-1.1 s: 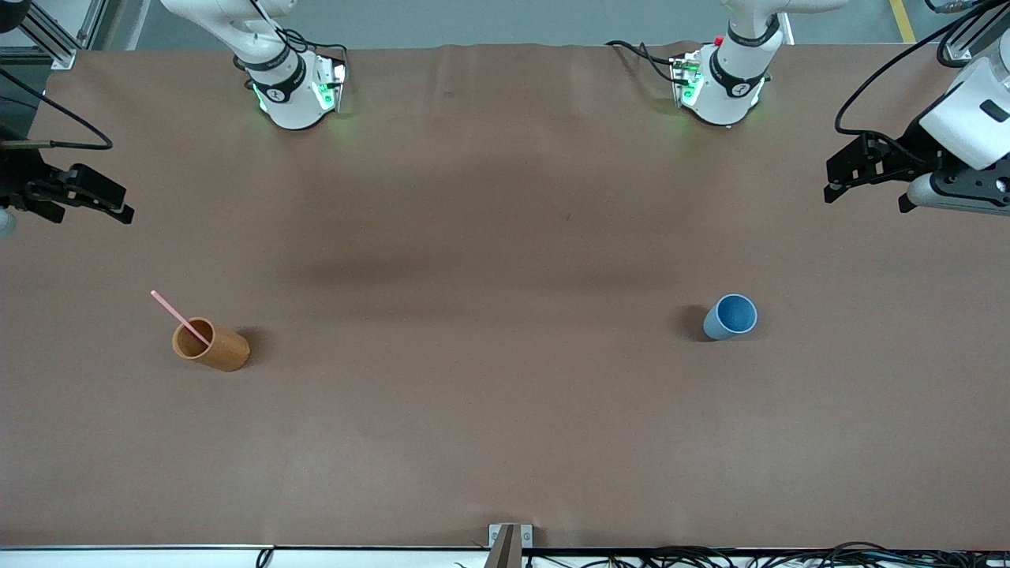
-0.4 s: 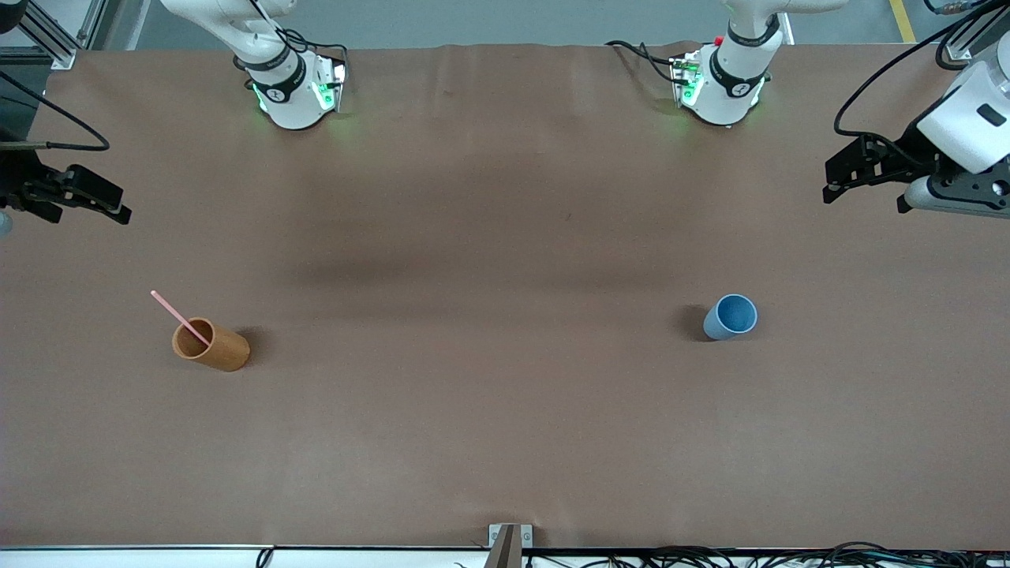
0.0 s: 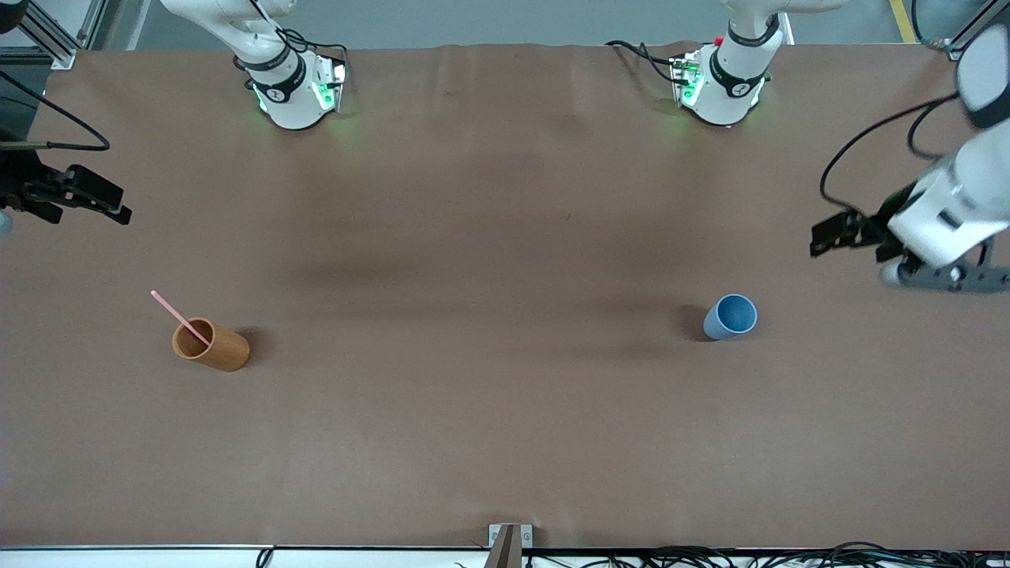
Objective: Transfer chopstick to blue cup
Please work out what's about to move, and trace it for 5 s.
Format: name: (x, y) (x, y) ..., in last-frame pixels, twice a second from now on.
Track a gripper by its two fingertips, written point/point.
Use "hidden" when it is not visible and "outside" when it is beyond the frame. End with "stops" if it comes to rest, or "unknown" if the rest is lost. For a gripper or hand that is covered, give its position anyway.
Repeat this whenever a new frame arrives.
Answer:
blue cup: (731, 317) (731, 317) (731, 317) (731, 318) (720, 327) (600, 313) (527, 307) (518, 311) stops
pink chopstick: (189, 327) (189, 327) (189, 327) (189, 327) (189, 327) (186, 331) (181, 331) (172, 338) (159, 325) (178, 318) (292, 290)
robot's left gripper: (815, 249)/(875, 254) (756, 315)/(803, 317) (732, 321)/(771, 322) (738, 322)/(748, 322) (743, 332)/(745, 332) (608, 308)/(611, 308) (540, 301)/(542, 300) (531, 306)/(533, 306) (528, 319)/(552, 310) (644, 310)/(699, 300) (806, 277)/(870, 279)
robot's right gripper: (63, 218)/(126, 219) (63, 233)/(121, 234) (83, 264)/(127, 263) (118, 289)/(151, 286) (145, 294)/(169, 291) (147, 305)/(160, 303) (154, 305)/(158, 304) (142, 312)/(145, 311) (125, 296)/(128, 295) (130, 284)/(134, 283) (281, 239)/(287, 240)

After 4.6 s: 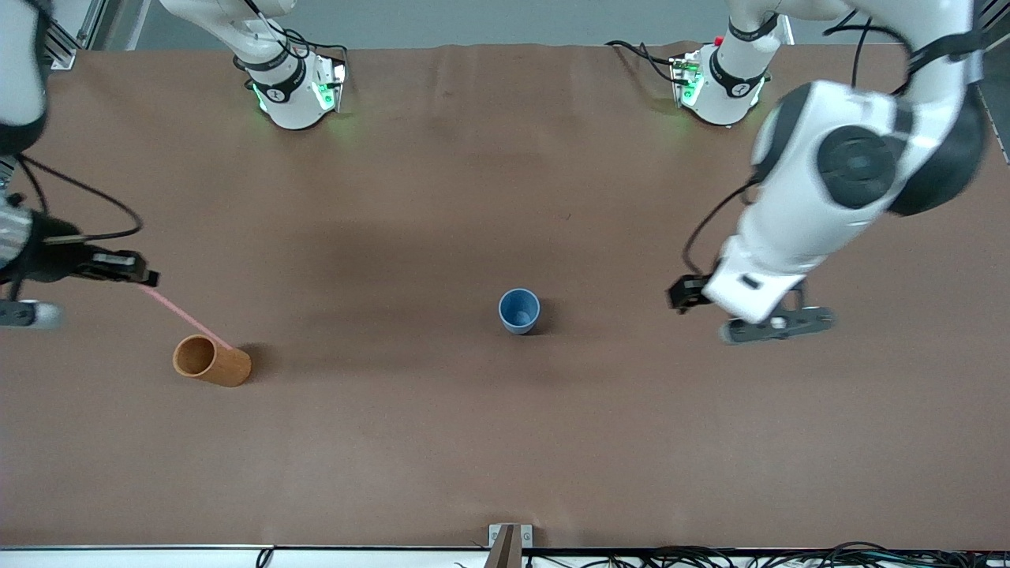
pink chopstick: (186, 317) (327, 281) (438, 267) (500, 267) (505, 268) (513, 282) stops
robot's left gripper: (686, 308)/(743, 300) (827, 255)/(893, 259) (827, 211)/(895, 217) (824, 216)/(892, 222) (825, 216)/(893, 222) stops
robot's right gripper: (152, 279)/(157, 280) (323, 225)/(329, 226) (442, 230)/(448, 229) (485, 226)/(490, 225) (491, 228)/(496, 227) (500, 246)/(506, 244) (489, 256)/(516, 250) (347, 265)/(407, 263) (178, 256)/(244, 259) (118, 207)/(183, 213) (94, 208)/(159, 211)

